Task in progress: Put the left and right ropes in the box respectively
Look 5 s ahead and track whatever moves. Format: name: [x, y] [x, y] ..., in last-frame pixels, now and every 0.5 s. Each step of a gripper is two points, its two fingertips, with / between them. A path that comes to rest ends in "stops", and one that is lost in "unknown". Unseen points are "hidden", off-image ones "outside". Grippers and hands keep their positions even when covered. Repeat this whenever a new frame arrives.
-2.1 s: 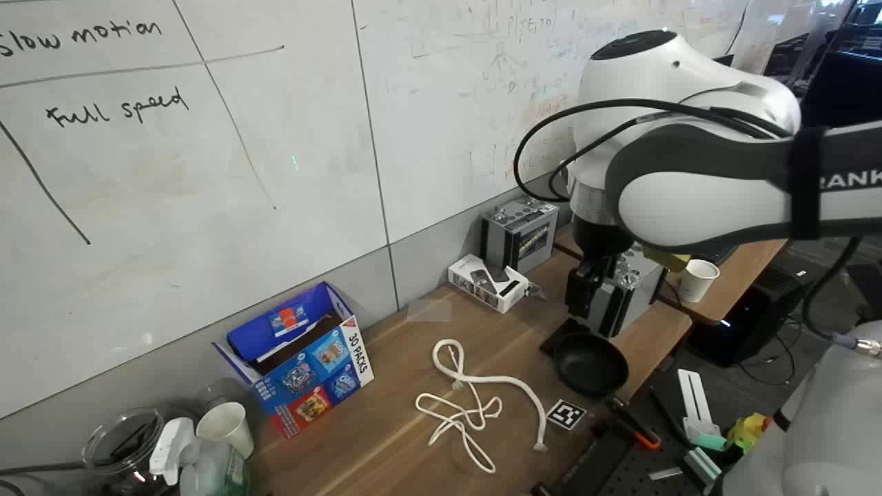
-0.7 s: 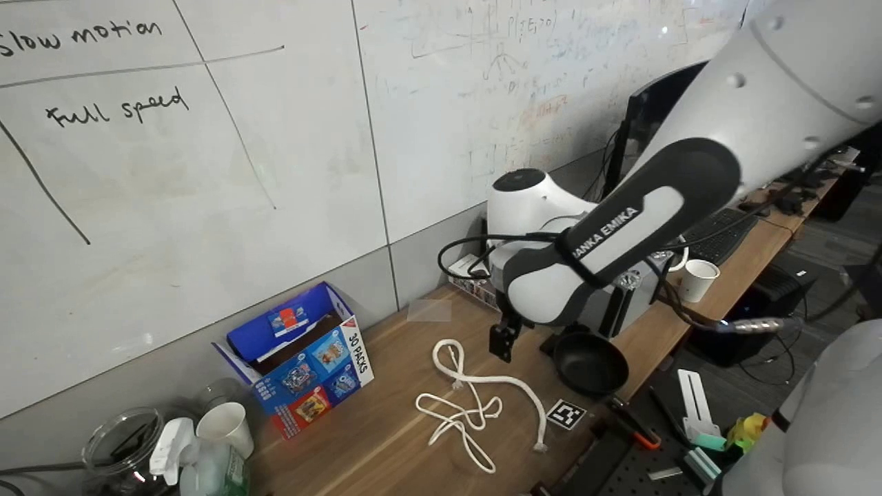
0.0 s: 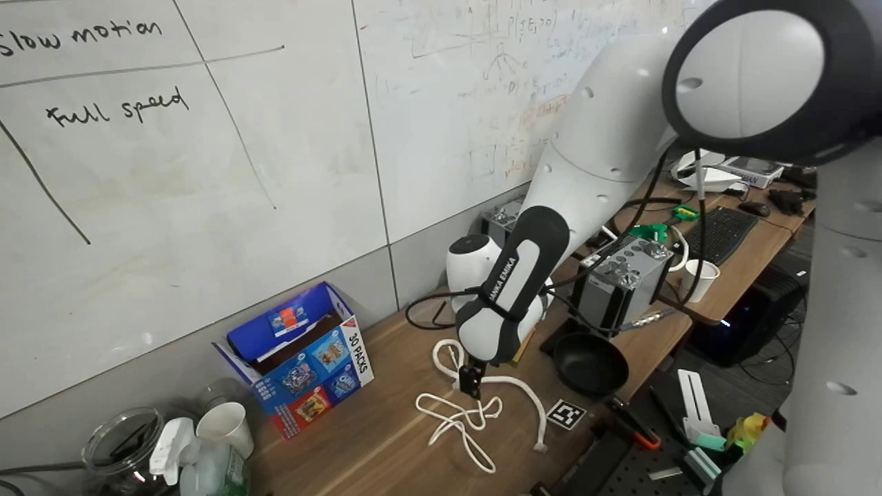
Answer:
gripper: [493, 365]/[476, 395] [466, 383]/[450, 414] [460, 392]/[445, 423] [461, 396]/[446, 427] [461, 398]/[449, 430] [463, 402]/[451, 434] [464, 408]/[453, 441] [464, 407]/[453, 440] [465, 401]/[455, 435] [463, 402]/[453, 436] [460, 408]/[453, 432]

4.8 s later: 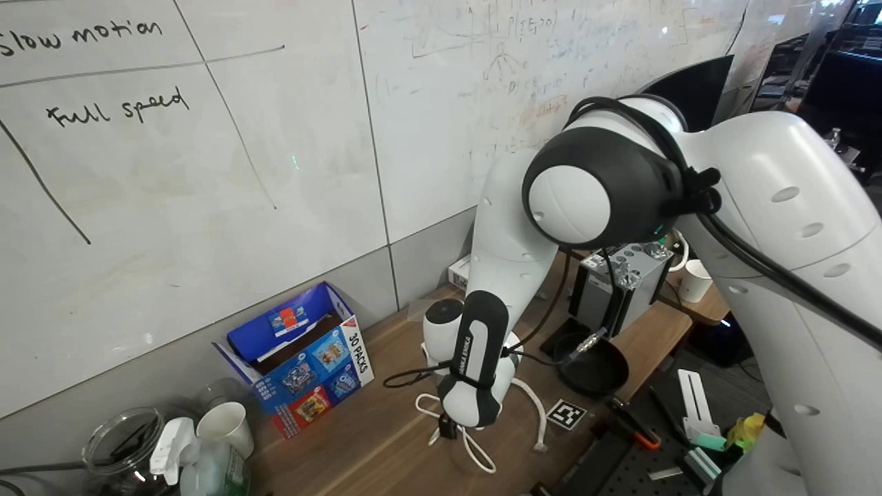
thin white rope: [462, 424] [457, 423] [437, 382] [417, 337] [391, 291] [325, 239] [282, 224] [279, 229] [269, 248] [266, 263] hidden
gripper: [462, 404]/[453, 436] [456, 413]/[453, 426] [449, 412]/[448, 416] [424, 347]/[421, 350] [389, 275]/[385, 278] [320, 208]/[315, 212] [280, 186]/[274, 189] [280, 195]/[274, 198] [267, 213]/[261, 216] [266, 240]/[260, 242] [268, 247]/[262, 250]

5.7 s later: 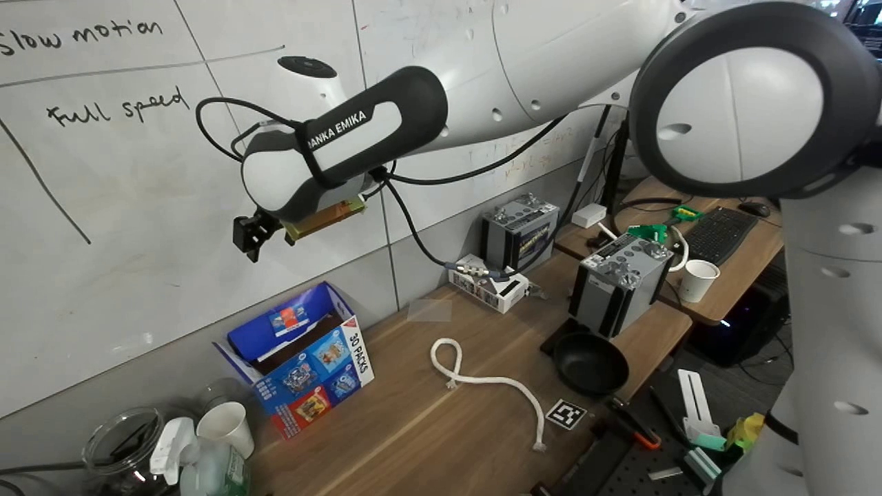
gripper: [288, 242]/[254, 257] [350, 258]/[316, 282] [409, 274]/[380, 298] [449, 297]/[422, 320] [468, 316]/[443, 336] [472, 340]/[448, 359] [467, 357]/[443, 375] stops

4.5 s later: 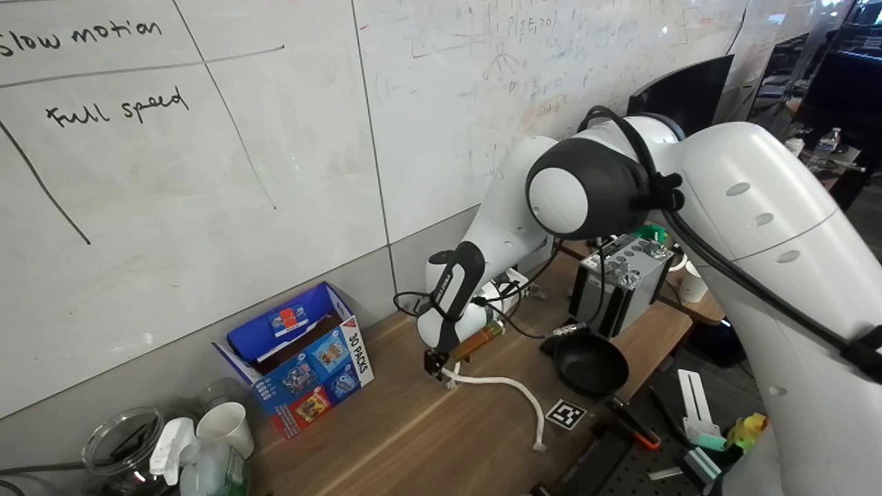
thick white rope: [482, 384] [483, 384] [485, 386] [478, 374] [465, 357] [417, 307] [366, 257] [320, 232] [303, 246] [288, 264] [271, 279]
gripper: [465, 360]/[440, 378] [467, 362]/[441, 379] [463, 368]/[447, 379] [457, 370]/[453, 372] [441, 336]/[438, 338] [409, 281]/[405, 283] [348, 214]/[343, 216] [298, 177]/[291, 179] [280, 203]/[273, 204] [272, 225]/[266, 227] [255, 262]/[250, 265]

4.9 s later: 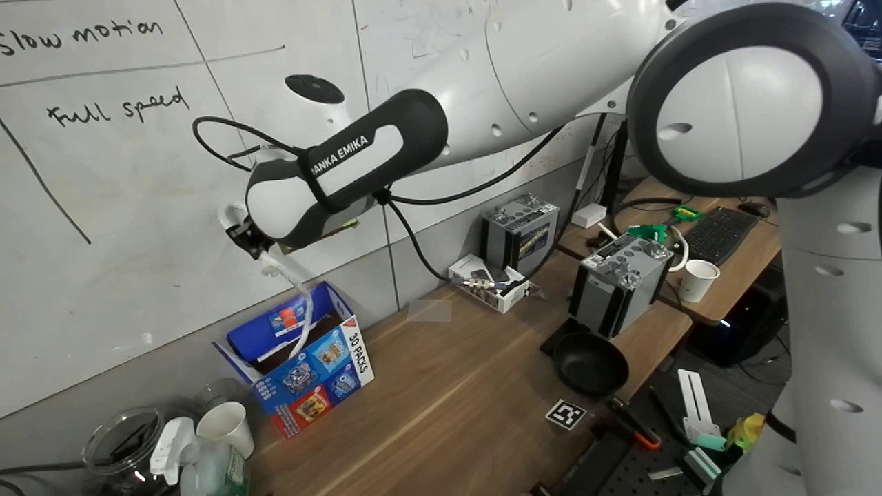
thick white rope: [274, 274] [264, 292] [278, 295] [290, 296] [288, 314] [288, 306] [289, 304] hidden hidden hidden hidden
gripper: [260, 252]/[254, 254] [257, 291]/[252, 293] [292, 296]/[289, 298] [293, 294]/[290, 296] [298, 314]/[297, 317] [296, 300]/[295, 304] [304, 296]/[303, 306] [323, 286]/[318, 309] [358, 260]/[339, 284] [388, 263]/[356, 288] [414, 264]/[382, 292]

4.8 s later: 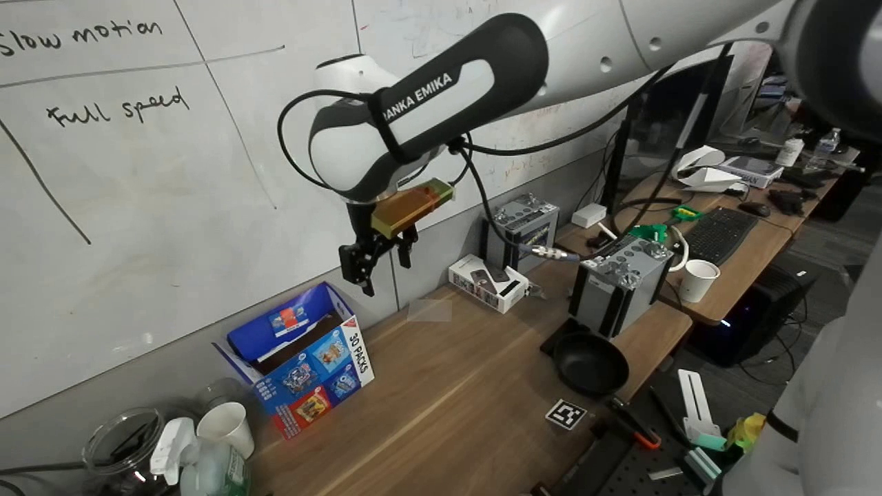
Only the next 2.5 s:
gripper: [404, 265]/[371, 292] [446, 278]/[415, 307] [521, 309]/[487, 337] [609, 306]/[578, 343] [644, 302]/[613, 340] unknown

